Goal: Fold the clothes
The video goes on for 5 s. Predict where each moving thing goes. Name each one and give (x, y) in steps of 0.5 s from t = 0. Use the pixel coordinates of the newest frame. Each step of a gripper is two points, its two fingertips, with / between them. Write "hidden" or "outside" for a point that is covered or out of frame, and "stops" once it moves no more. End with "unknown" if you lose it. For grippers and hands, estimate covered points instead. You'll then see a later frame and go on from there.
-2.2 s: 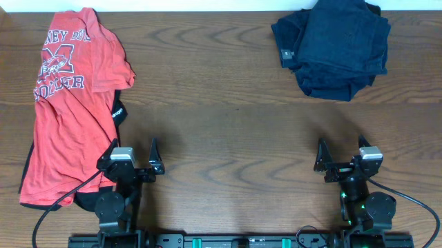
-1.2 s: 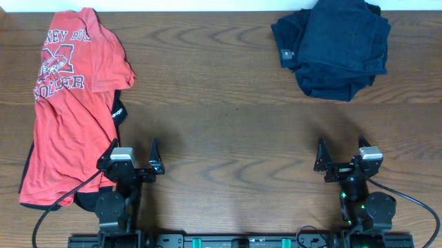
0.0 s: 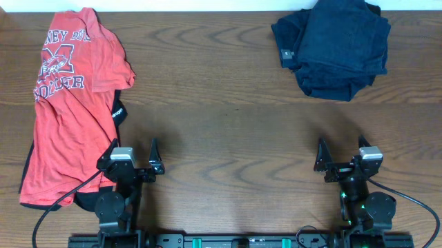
folded navy clothes: (334, 48) (334, 48) (334, 48) (334, 48) (334, 48) (334, 48) (334, 48) (336, 47) (339, 45) (357, 45) (358, 46)
robot's left gripper: (119, 139)/(155, 139) (119, 139)/(155, 139) (119, 139)/(155, 139) (115, 140)/(151, 138) (109, 125)/(148, 124) (119, 103)/(155, 100) (133, 86)/(164, 83) (133, 91)/(164, 87) stops
robot's right gripper: (321, 139)/(357, 136) (321, 139)/(357, 136) (321, 139)/(357, 136) (325, 134)/(363, 130) (322, 117)/(363, 107) (304, 60)/(337, 50) (268, 37)/(294, 18) (274, 37)/(302, 24) (286, 44)/(314, 36) (304, 42)/(332, 36) (306, 44)/(334, 36)

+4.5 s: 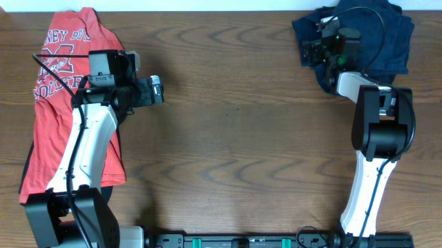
robot's left gripper: (132, 93)/(162, 88) (131, 90)/(162, 86) (118, 80)/(149, 74) (103, 66)/(135, 61) (120, 75)/(141, 73) (117, 75)/(138, 73) (119, 78)/(135, 77) (122, 79)/(133, 78) (125, 80)/(126, 80) (112, 64)/(113, 64) (109, 20)/(110, 20)
robot's right gripper: (304, 42)/(332, 36) (306, 44)/(334, 36) (306, 14)/outside (254, 34)/(282, 13) (252, 40)/(279, 20) (252, 44)/(276, 27) (253, 44)/(275, 29) (253, 44)/(275, 30) (253, 46)/(275, 32) (253, 47)/(275, 33) (253, 51)/(274, 38)

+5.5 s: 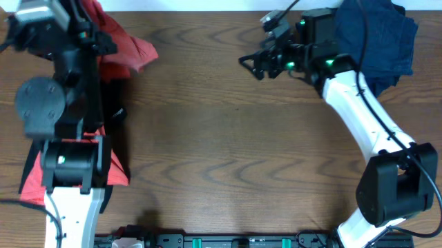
red t-shirt: (85, 106) (94, 111) (102, 117) (110, 126) (117, 124) (146, 116) (201, 127) (202, 125) (204, 125) (204, 125) (206, 119)
robot's left gripper: outside outside (119, 26)/(120, 26) (156, 47)/(157, 47) (177, 59)/(178, 59) (178, 41)/(179, 41) (185, 74)/(185, 74) (185, 114)/(191, 117) (184, 125)/(200, 134) (195, 142)/(212, 154) (197, 138)/(198, 138)
robot's right gripper: (237, 62)/(255, 47) (192, 90)/(207, 62) (178, 95)/(186, 62) (175, 105)/(177, 69) (174, 83)/(174, 83) (222, 40)/(222, 40) (255, 38)/(255, 38) (264, 29)/(264, 29) (271, 29)/(271, 29) stops

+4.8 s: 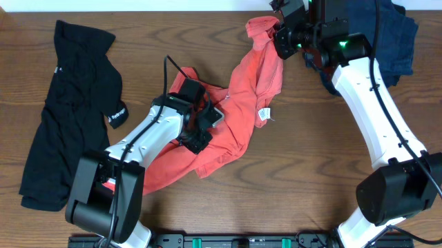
red t-shirt: (204, 124) (209, 112) (208, 107) (208, 106) (208, 106) (208, 106) (208, 105) (209, 104) (211, 95) (216, 92) (229, 107)
robot's left gripper: (200, 144)/(201, 145) (191, 104)/(191, 104) (157, 99)/(187, 111) (169, 132)/(197, 144) (185, 146)/(205, 158) (183, 146)/(201, 157) (183, 149)/(196, 157) (187, 150)/(187, 150) (160, 85)/(161, 85) (90, 64)/(91, 64) (32, 89)/(34, 89)
robot's right gripper: (271, 30)/(271, 29) (271, 31)/(271, 30) (271, 33)/(272, 32) (271, 33)/(271, 32) (271, 32)/(272, 32) (271, 33)/(272, 32) (271, 33)/(272, 32) (271, 32)/(271, 32) (302, 21)/(302, 21) (341, 17)/(341, 17) (384, 42)/(384, 42)

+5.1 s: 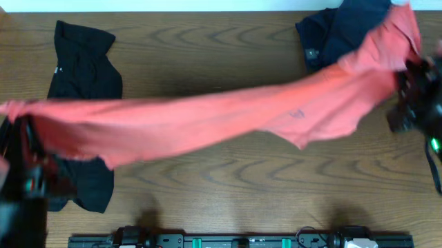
red t-shirt: (231, 110) (224, 163) (246, 109) (238, 103) (231, 98) stops
robot's left gripper: (27, 104)/(28, 103) (39, 116)/(41, 116) (99, 47)/(100, 47) (131, 34)/(132, 34) (141, 26)/(141, 26) (122, 20)/(140, 18) (114, 48)/(147, 45) (136, 118)/(169, 112) (145, 154)/(173, 144) (153, 165)/(170, 157) (157, 157)/(158, 157)
robot's right gripper: (396, 55)/(396, 55) (435, 82)/(435, 82) (369, 39)/(369, 39) (316, 30)/(316, 30) (282, 28)/(282, 28) (285, 22)/(302, 20) (289, 28)/(322, 21) (289, 49)/(322, 43) stops

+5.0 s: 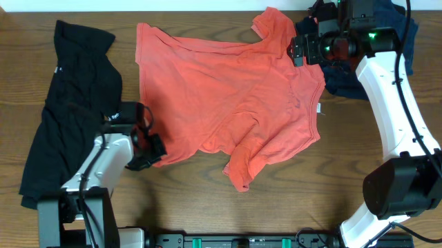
robot's left gripper: (157, 157)/(158, 157) (116, 127)/(117, 126) (88, 113)/(89, 113) (70, 128)/(94, 109) (79, 141)/(107, 119) (84, 142)/(111, 120) (84, 142)/(110, 120) (85, 143)/(111, 121) (82, 144)/(109, 122) (82, 144)/(109, 122) (85, 151)/(112, 129)
robot's right gripper: (287, 51)/(320, 44) (287, 55)/(320, 48) (288, 58)/(320, 51) (288, 65)/(320, 59) (301, 90)/(338, 89) (264, 137)/(297, 132) (259, 163)/(268, 162) (273, 166)/(273, 166) (299, 162)/(301, 162) (285, 153)/(310, 154) (265, 176)/(285, 174)

